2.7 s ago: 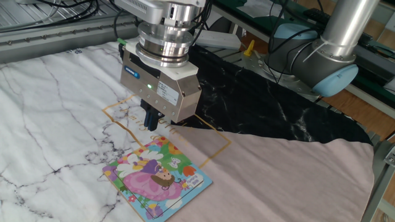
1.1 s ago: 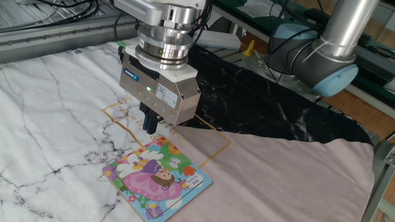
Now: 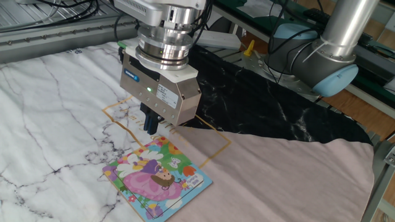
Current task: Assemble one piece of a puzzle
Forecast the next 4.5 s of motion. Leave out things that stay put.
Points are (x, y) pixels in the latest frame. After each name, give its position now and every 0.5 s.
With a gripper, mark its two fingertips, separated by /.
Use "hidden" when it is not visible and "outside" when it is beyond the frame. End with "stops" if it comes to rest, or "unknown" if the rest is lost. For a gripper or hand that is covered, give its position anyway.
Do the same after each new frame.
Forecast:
gripper: (152, 127)/(149, 126) (152, 127)/(149, 125) (151, 126)/(149, 124) (149, 125)/(147, 124) (151, 128)/(149, 126) (153, 131)/(151, 129) (155, 131)/(153, 128) (157, 132)/(154, 130) (159, 127)/(157, 125) (160, 124)/(158, 122)

